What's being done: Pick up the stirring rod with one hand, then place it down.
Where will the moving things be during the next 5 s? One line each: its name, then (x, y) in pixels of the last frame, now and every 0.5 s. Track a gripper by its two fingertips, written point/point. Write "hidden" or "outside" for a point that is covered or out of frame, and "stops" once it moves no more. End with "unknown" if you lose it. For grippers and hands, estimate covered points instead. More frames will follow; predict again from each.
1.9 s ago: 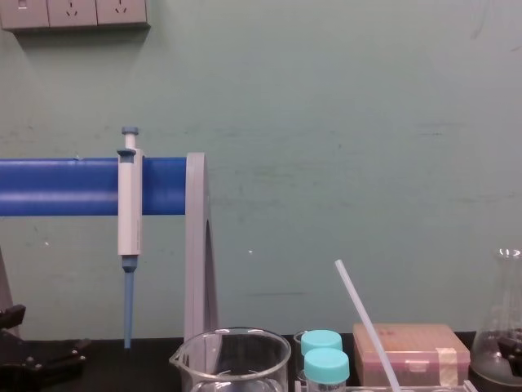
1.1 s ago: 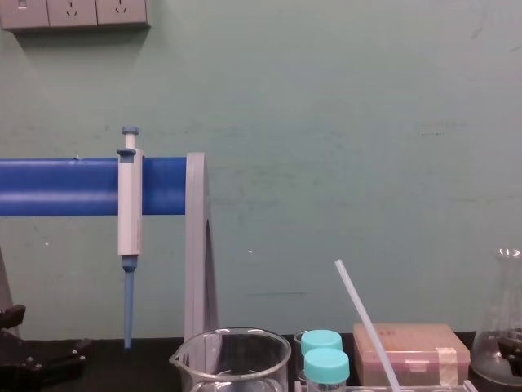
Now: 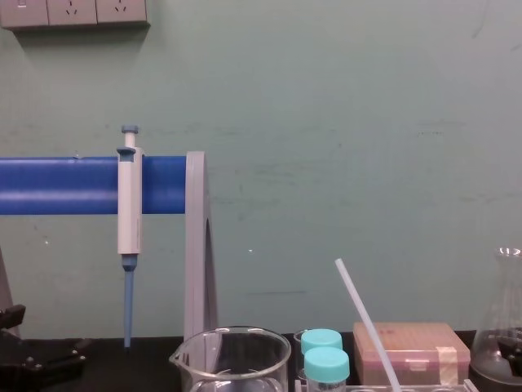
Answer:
white stirring rod: (386, 367) (386, 367) (386, 367) (386, 367) (386, 367) (386, 367) (386, 367) (387, 366) (392, 362) (398, 338) (441, 283)
right gripper: (500, 345)/(518, 336) (494, 321)/(517, 327) (417, 259)/(469, 260) (344, 269)/(393, 269) (332, 293)/(382, 286) (326, 307)/(375, 296) (330, 307)/(371, 298) (342, 304)/(363, 299) (352, 299)/(360, 297) (362, 274)/(371, 272) (410, 220)/(419, 218)

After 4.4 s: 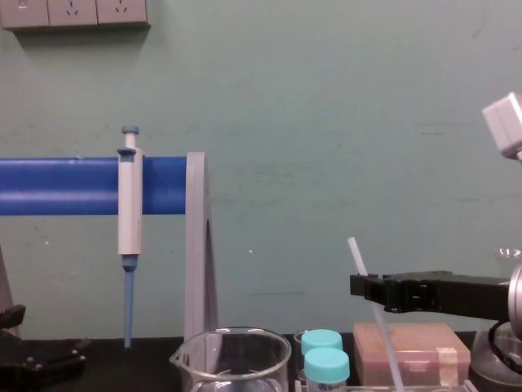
white stirring rod: (389, 350) (432, 294) (476, 239) (519, 184) (520, 190) (520, 194) (518, 196) (514, 199) (510, 202) (508, 202) (502, 210)
right gripper: (352, 285)/(361, 283) (400, 231)/(410, 229) (449, 177)/(458, 175) (497, 123)/(506, 122) (508, 130)/(518, 127) (501, 135)/(511, 132) (495, 138)/(505, 135) (490, 140)/(501, 138) (485, 143)/(496, 140) (483, 143)/(494, 141) (477, 150)/(487, 148)

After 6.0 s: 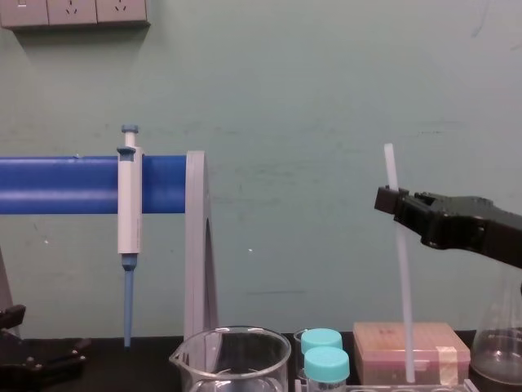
white stirring rod: (404, 263) (396, 276) (397, 301) (400, 323) (403, 338) (403, 350) (396, 354) (388, 358) (387, 363) stops
right gripper: (378, 198)/(387, 196) (369, 211)/(379, 209) (371, 235)/(380, 232) (374, 256)/(383, 254) (376, 271)/(385, 269) (376, 282)/(387, 279) (369, 285)/(391, 278) (361, 288)/(394, 277) (355, 292)/(401, 276) (404, 302)/(454, 289) (472, 313)/(520, 307)

